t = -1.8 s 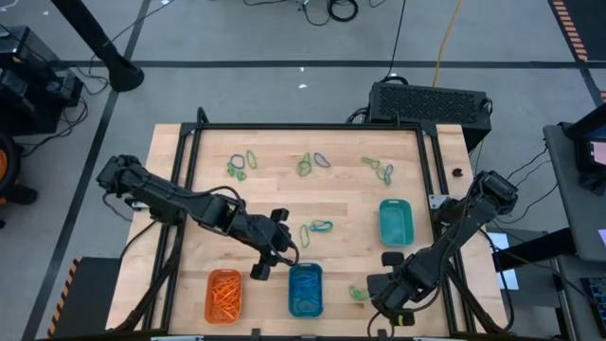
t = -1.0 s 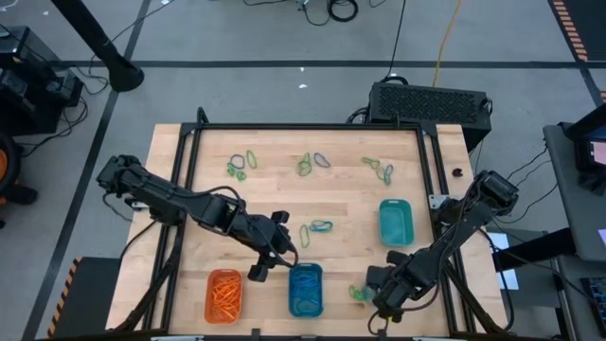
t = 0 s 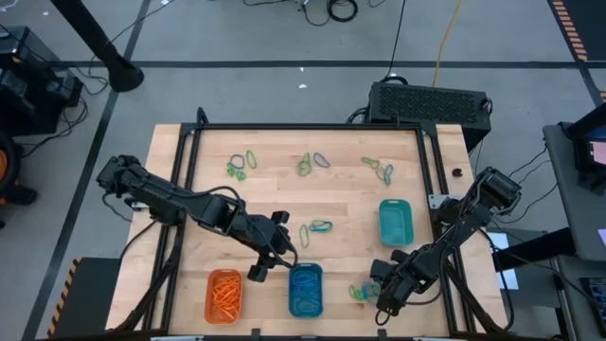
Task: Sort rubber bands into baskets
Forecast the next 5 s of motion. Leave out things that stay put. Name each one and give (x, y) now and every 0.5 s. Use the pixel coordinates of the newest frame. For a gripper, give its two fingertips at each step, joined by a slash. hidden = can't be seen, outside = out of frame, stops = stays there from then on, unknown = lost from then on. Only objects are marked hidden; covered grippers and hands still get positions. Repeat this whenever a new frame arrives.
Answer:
blue rubber band: (372, 289) (378, 278) (374, 268) (355, 262) (335, 255) (316, 268) (305, 279) (307, 286) stops
robot's left gripper: (296, 252)/(291, 265) (297, 252)/(292, 265) (317, 255)/(314, 267) (331, 256)/(330, 264) (332, 256)/(331, 261) (322, 266)/(322, 266) (303, 282)/(302, 282) (304, 301)/(304, 301) (305, 298)/(304, 303) (300, 289)/(299, 295) (267, 231)/(267, 239)
robot's right gripper: (384, 291)/(385, 286) (404, 267)/(404, 267) (370, 255)/(370, 255) (343, 251)/(343, 251) (341, 248)/(341, 248) (340, 252)/(342, 245) (341, 258)/(344, 244) (339, 256)/(342, 242) (339, 256)/(342, 242) (339, 253)/(342, 239) (340, 250)/(343, 236)

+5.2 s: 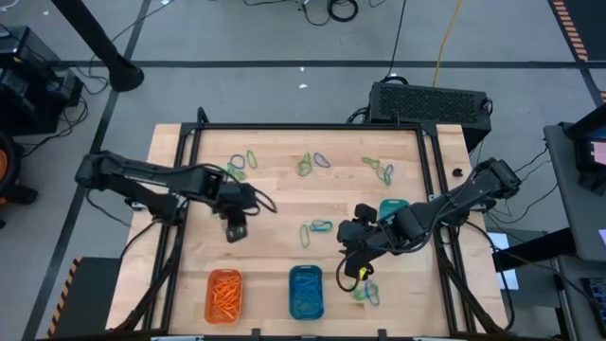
blue rubber band: (227, 224) hidden hidden hidden (254, 240) (277, 253) (293, 269) (302, 281) stops
robot's left gripper: (246, 218)/(248, 226) (227, 224)/(230, 230) (220, 224)/(223, 230) (223, 231)/(223, 231) (253, 240)/(253, 240) (280, 266)/(280, 266) (296, 287)/(296, 287) (297, 293)/(296, 295) (300, 286)/(298, 292) (291, 235)/(292, 240) (252, 167)/(256, 170)
robot's right gripper: (341, 251)/(344, 237) (341, 250)/(344, 236) (341, 250)/(344, 236) (341, 250)/(344, 236) (341, 250)/(344, 236) (341, 250)/(343, 236) (339, 252)/(343, 238) (338, 254)/(342, 241) (339, 254)/(342, 241) (341, 254)/(342, 240) (354, 228)/(356, 213)

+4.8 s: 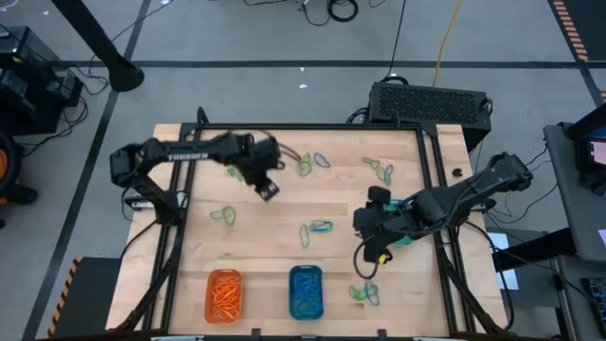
blue rubber band: hidden (237, 161) hidden hidden hidden hidden hidden (294, 258) (299, 293) (305, 299) (306, 298)
robot's left gripper: (263, 190)/(267, 194) (242, 157)/(246, 160) (239, 164)/(242, 168) (236, 170)/(239, 174) (237, 172)/(239, 173) (240, 168)/(240, 168) (258, 180)/(258, 180) (289, 251)/(289, 251) (301, 306)/(301, 306) (307, 309)/(307, 309) (305, 296)/(305, 297)
robot's right gripper: (356, 235)/(357, 220) (345, 222)/(349, 209) (341, 222)/(347, 210) (341, 223)/(347, 210) (342, 223)/(347, 210) (343, 223)/(348, 210) (343, 223)/(347, 209) (345, 224)/(347, 209) (351, 239)/(350, 225) (360, 267)/(362, 253) (362, 282)/(366, 269)

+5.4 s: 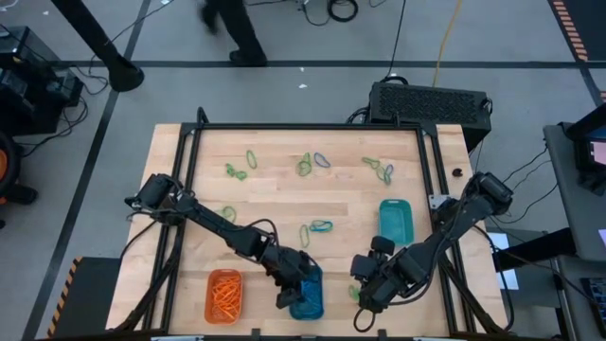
blue rubber band: (388, 171) (388, 171) (388, 171) (388, 171) hidden hidden (388, 171) (388, 171) hidden hidden (366, 165)
robot's left gripper: (304, 294)/(304, 301) (291, 287)/(294, 294) (294, 279)/(296, 286) (294, 286)/(295, 294) (304, 259)/(305, 268) (300, 222)/(303, 231) (302, 211)/(306, 218) (298, 212)/(301, 220) (299, 212)/(301, 220) (314, 217)/(316, 226) (331, 208)/(331, 213)
robot's right gripper: (362, 281)/(365, 267) (359, 274)/(362, 260) (356, 269)/(359, 255) (355, 267)/(358, 253) (367, 234)/(369, 221) (380, 181)/(389, 173) (383, 163)/(393, 159) (385, 169)/(396, 168) (385, 170)/(389, 170) (385, 155)/(385, 155) (362, 159)/(362, 159)

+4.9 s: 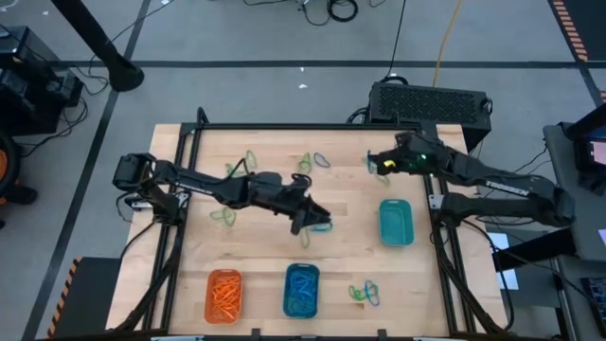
blue rubber band: (369, 162) (351, 179) (332, 196) (332, 196) (332, 193) (332, 200) (328, 213) (311, 254) (301, 281) stops
robot's left gripper: (330, 216)/(330, 222) (333, 196)/(333, 201) (333, 199)/(333, 205) (333, 195)/(333, 201) (333, 196)/(333, 200) (333, 198)/(333, 198) (329, 213)/(329, 213) (306, 258)/(306, 258) (301, 284)/(301, 284) (294, 286)/(294, 288) (296, 279)/(296, 283)
robot's right gripper: (368, 157)/(368, 157) (343, 178)/(343, 178) (331, 194)/(331, 194) (331, 194)/(331, 194) (332, 190)/(332, 190) (332, 191)/(332, 191) (331, 201)/(332, 199) (332, 212)/(333, 208) stops

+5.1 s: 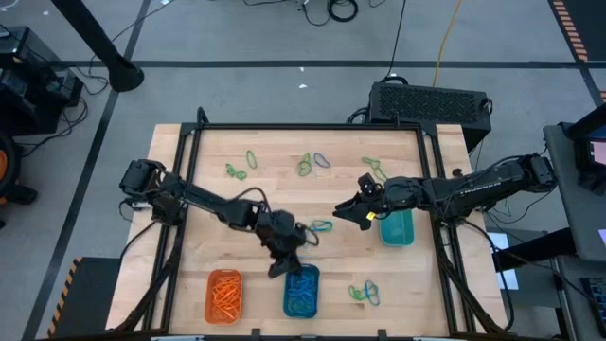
blue rubber band: (321, 225) (321, 225) (321, 225) (319, 226) (316, 223) (315, 222) (310, 242) (299, 277) (295, 296) (294, 304) (296, 303)
robot's left gripper: (301, 272)/(300, 276) (312, 222)/(313, 227) (315, 221)/(315, 226) (312, 225)/(313, 230) (309, 226)/(309, 230) (314, 227)/(314, 228) (309, 253)/(309, 253) (294, 281)/(294, 282) (287, 308)/(287, 308) (290, 317)/(290, 317) (293, 312)/(293, 312)

